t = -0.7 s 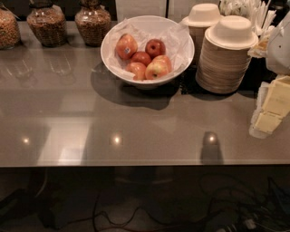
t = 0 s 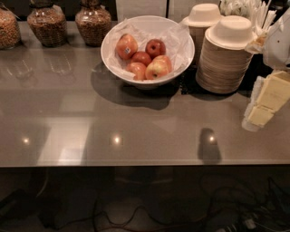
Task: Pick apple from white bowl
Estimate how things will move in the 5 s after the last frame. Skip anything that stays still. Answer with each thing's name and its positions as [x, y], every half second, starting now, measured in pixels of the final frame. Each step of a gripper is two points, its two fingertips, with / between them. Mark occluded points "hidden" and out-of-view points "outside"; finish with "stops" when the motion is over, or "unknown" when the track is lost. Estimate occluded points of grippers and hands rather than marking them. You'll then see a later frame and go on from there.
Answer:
robot gripper with yellow fingers: [249, 128]/[247, 48] [213, 102]/[219, 32] [181, 78]/[190, 16] [163, 70]/[177, 7] [159, 66]/[173, 4] [151, 62]/[167, 2] [142, 57]/[161, 1] [135, 50]/[153, 3] [130, 51]/[146, 11] [126, 55]/[140, 20] [122, 59]/[137, 25]

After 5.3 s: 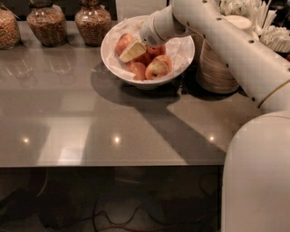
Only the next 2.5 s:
red apple with sticker: [127, 47] [127, 47] [127, 46] [127, 46] [131, 44] [134, 43]
robot gripper with yellow fingers: [122, 60]/[136, 26] [122, 61]/[136, 30] [123, 60]/[135, 34] [123, 59]/[134, 36] [127, 59]/[138, 34] [130, 58]/[141, 33]

